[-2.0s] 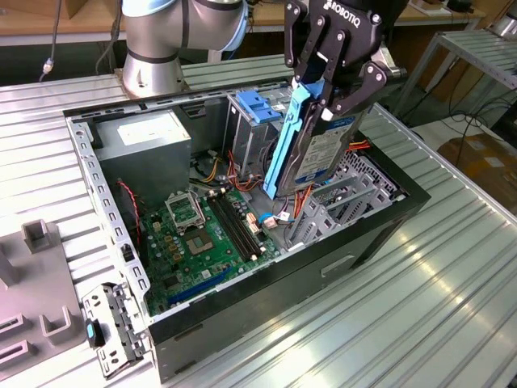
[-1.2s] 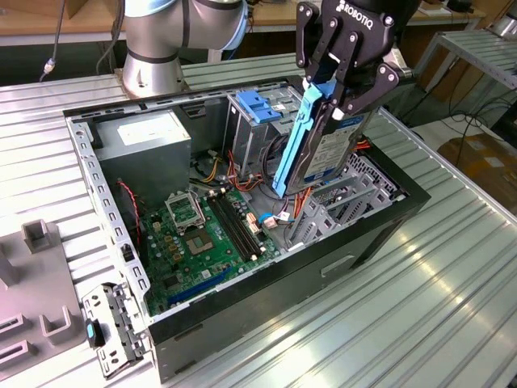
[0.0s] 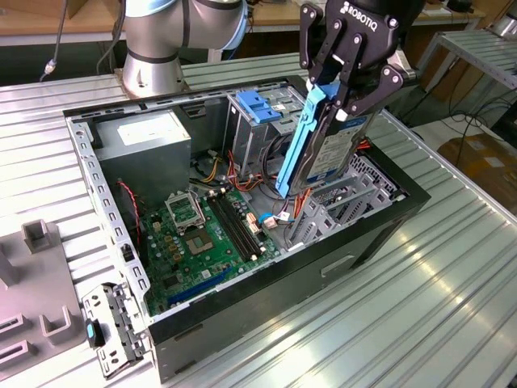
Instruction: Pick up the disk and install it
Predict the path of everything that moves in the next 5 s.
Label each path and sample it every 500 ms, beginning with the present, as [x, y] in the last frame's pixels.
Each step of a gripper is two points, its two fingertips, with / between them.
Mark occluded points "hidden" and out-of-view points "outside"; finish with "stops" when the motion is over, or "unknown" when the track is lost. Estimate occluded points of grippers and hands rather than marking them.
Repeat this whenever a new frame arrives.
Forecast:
hard disk in blue caddy: [330, 135] [333, 135] [336, 135] [341, 134] [346, 132] [351, 131] [355, 130] [355, 130] [357, 131] [360, 132] [363, 133]
gripper: [316, 116]/[331, 131] [318, 116]/[333, 131] [321, 115]/[337, 131] [326, 114]/[341, 129] [331, 113]/[346, 128] [336, 112]/[352, 127] [340, 111]/[355, 126] [341, 111]/[356, 125] stops

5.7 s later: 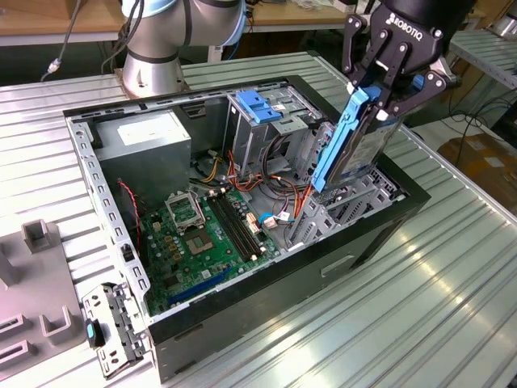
hard disk in blue caddy: [368, 134] [368, 140] [368, 145] stops
gripper: [353, 114]/[369, 128] [354, 121]/[369, 135] [354, 127]/[369, 141] stops

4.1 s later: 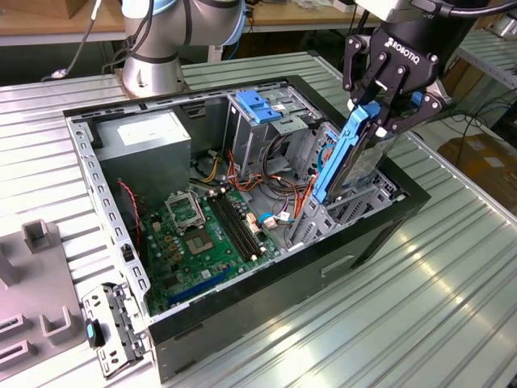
hard disk in blue caddy: [368, 147] [367, 148] [367, 148] [367, 149] [367, 149] [367, 149] [366, 150] [365, 154] [362, 158] [357, 166] [353, 172]
gripper: [354, 129]/[368, 143] [354, 130]/[368, 144] [353, 130]/[368, 144] [353, 131]/[367, 145] [353, 130]/[368, 144] [353, 129]/[368, 143] [353, 131]/[367, 145] [352, 134]/[366, 148] [350, 138]/[364, 152] [346, 145]/[359, 159] [342, 153]/[355, 167]

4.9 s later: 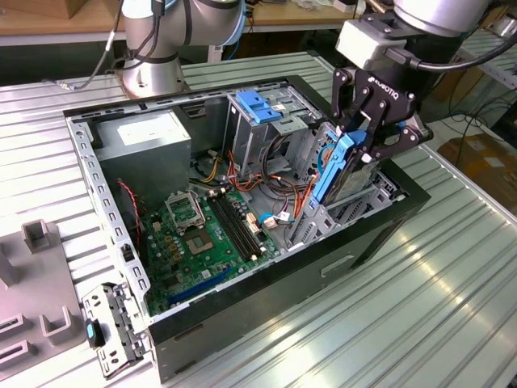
hard disk in blue caddy: [354, 171] [351, 176] [348, 181] [344, 188] [343, 192] [343, 192] [343, 192] [339, 198] [330, 213] stops
gripper: [343, 151]/[356, 165] [339, 157]/[352, 171] [336, 163]/[349, 176] [333, 169]/[346, 182] [332, 171]/[344, 185] [332, 171]/[344, 185] [332, 171]/[344, 185] [332, 171]/[344, 185] [330, 169]/[346, 186] [333, 173]/[343, 184] [337, 178]/[338, 179]

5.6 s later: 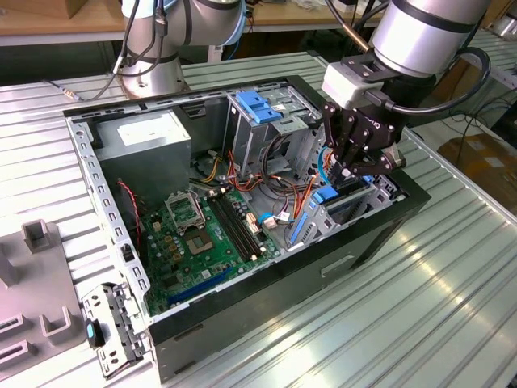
gripper: [337, 178]/[338, 179] [337, 178]/[338, 179] [337, 178]/[338, 179] [337, 178]/[338, 179] [339, 178]/[339, 178] [339, 178]/[339, 178] [339, 178]/[339, 178] [339, 178]/[339, 178] [352, 170]/[352, 170] stops

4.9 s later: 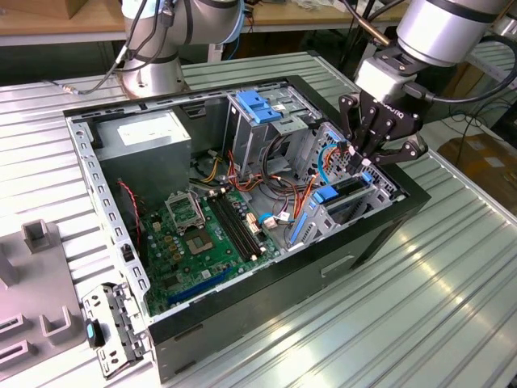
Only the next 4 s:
gripper: [355, 168]/[355, 168] [355, 168]/[355, 168] [355, 168]/[355, 168] [358, 167]/[358, 167] [364, 164]/[365, 165] [367, 164]/[367, 164] [370, 159]/[370, 159] stops

